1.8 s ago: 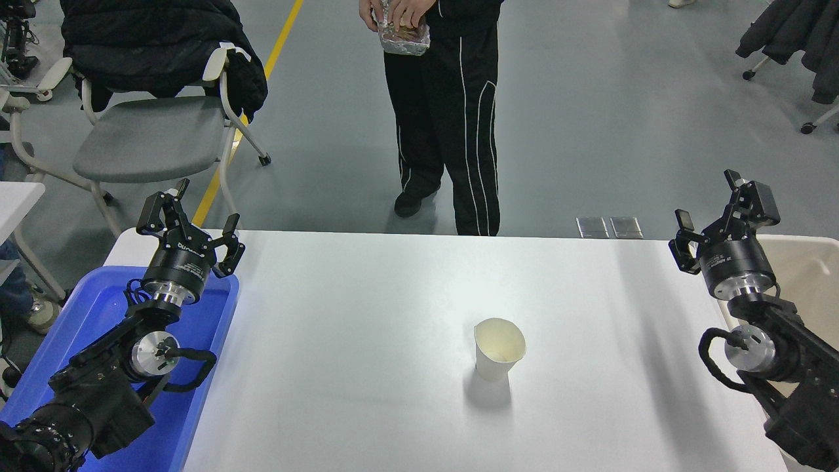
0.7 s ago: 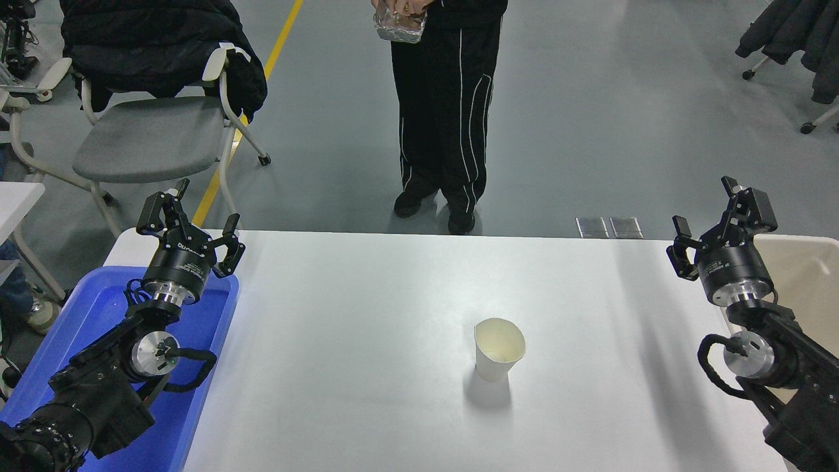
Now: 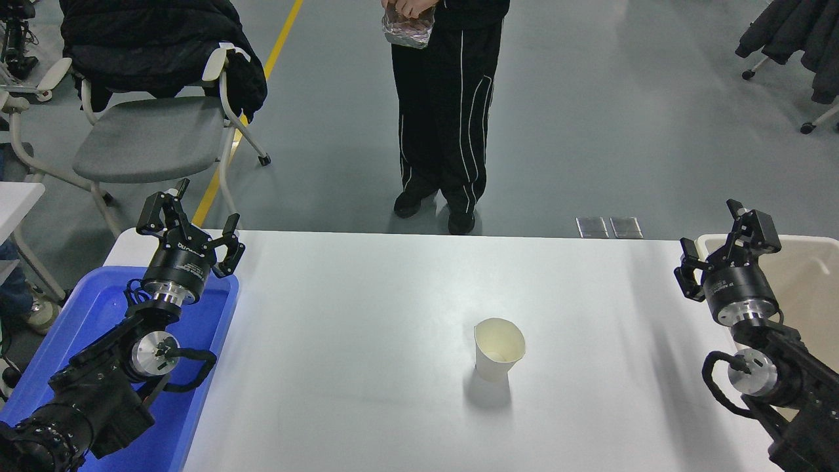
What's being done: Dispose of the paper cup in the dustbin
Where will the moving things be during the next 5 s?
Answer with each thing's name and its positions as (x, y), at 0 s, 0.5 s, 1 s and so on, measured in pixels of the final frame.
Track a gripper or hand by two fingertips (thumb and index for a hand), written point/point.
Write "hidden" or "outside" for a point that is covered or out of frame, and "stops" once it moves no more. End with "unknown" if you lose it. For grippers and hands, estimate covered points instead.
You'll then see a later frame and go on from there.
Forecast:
white paper cup: (498, 349) (498, 349) (498, 349) (498, 349) (498, 349) (498, 349) (498, 349) (498, 349) (501, 353) (511, 344) (508, 314)
clear plastic snack bag: (408, 21) (410, 27) (414, 30) (413, 29) (413, 28) (414, 30) (414, 31) stops
right gripper: (686, 240)/(732, 202) (678, 202)/(721, 160) (629, 178)/(627, 136) (583, 183)/(570, 165) (545, 227)/(538, 233) (523, 294)/(520, 304) (513, 324)/(509, 335) (510, 335)/(507, 347) (515, 337)/(511, 349) (524, 335)/(521, 345) (525, 306)/(521, 317)
left hand: (388, 0)/(384, 10) (391, 4)/(385, 18) (394, 8)/(389, 23) (393, 7)/(389, 23) (393, 6)/(389, 22) (395, 8)/(390, 25) (395, 9)/(389, 27) (393, 9)/(387, 28) (395, 10)/(389, 30) (397, 10)/(389, 27) (403, 13)/(395, 29)
right hand: (399, 4)/(399, 16) (413, 8)/(415, 22) (408, 10)/(411, 26) (404, 10)/(407, 25) (405, 10)/(407, 25) (410, 11)/(410, 28) (410, 14)/(409, 33) (408, 17)/(404, 34) (410, 18)/(406, 35) (421, 22)/(417, 41) (421, 28)/(417, 46)

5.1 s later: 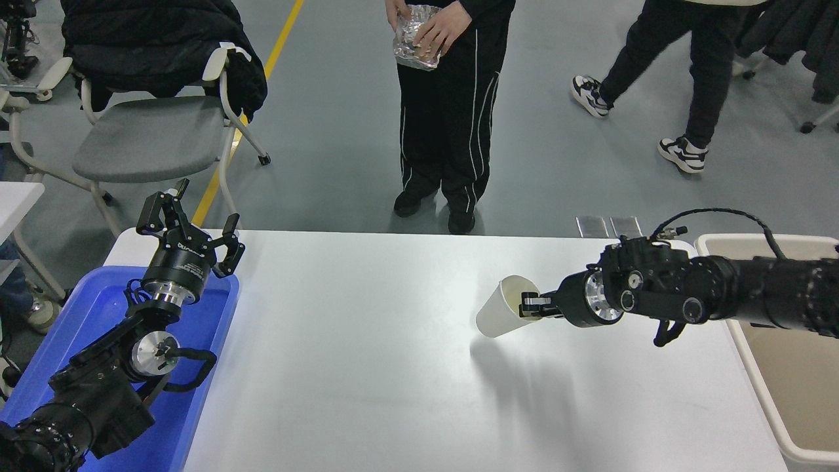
white paper cup: (507, 307) (497, 248) (544, 164) (629, 112) (826, 119) hidden hidden (827, 334) hidden hidden hidden
clear plastic snack bag: (418, 38) (421, 34) (431, 37) (443, 42) (463, 47) (447, 44) (449, 38) (485, 46) (617, 31) (738, 53) (793, 98)
right gripper: (524, 299)/(520, 311) (528, 241)/(520, 254) (578, 163)/(568, 175) (619, 113)/(607, 125) outside outside outside (834, 325)/(826, 330) (831, 295)/(814, 299) outside outside
left hand: (404, 13)/(396, 30) (404, 11)/(396, 28) (413, 12)/(405, 31) (424, 17)/(416, 37) (440, 27)/(435, 47) (421, 26)/(418, 44) (423, 22)/(423, 42) (459, 30)/(457, 50) (587, 20)/(589, 41) (711, 49)/(711, 70) (763, 88)/(759, 111)
right hand: (421, 29)/(417, 47) (426, 26)/(423, 43) (434, 26)/(431, 44) (446, 28)/(442, 46) (469, 29)/(462, 48) (451, 27)/(446, 45) (455, 15)/(458, 30) (534, 26)/(544, 40) (613, 8)/(624, 18) outside outside

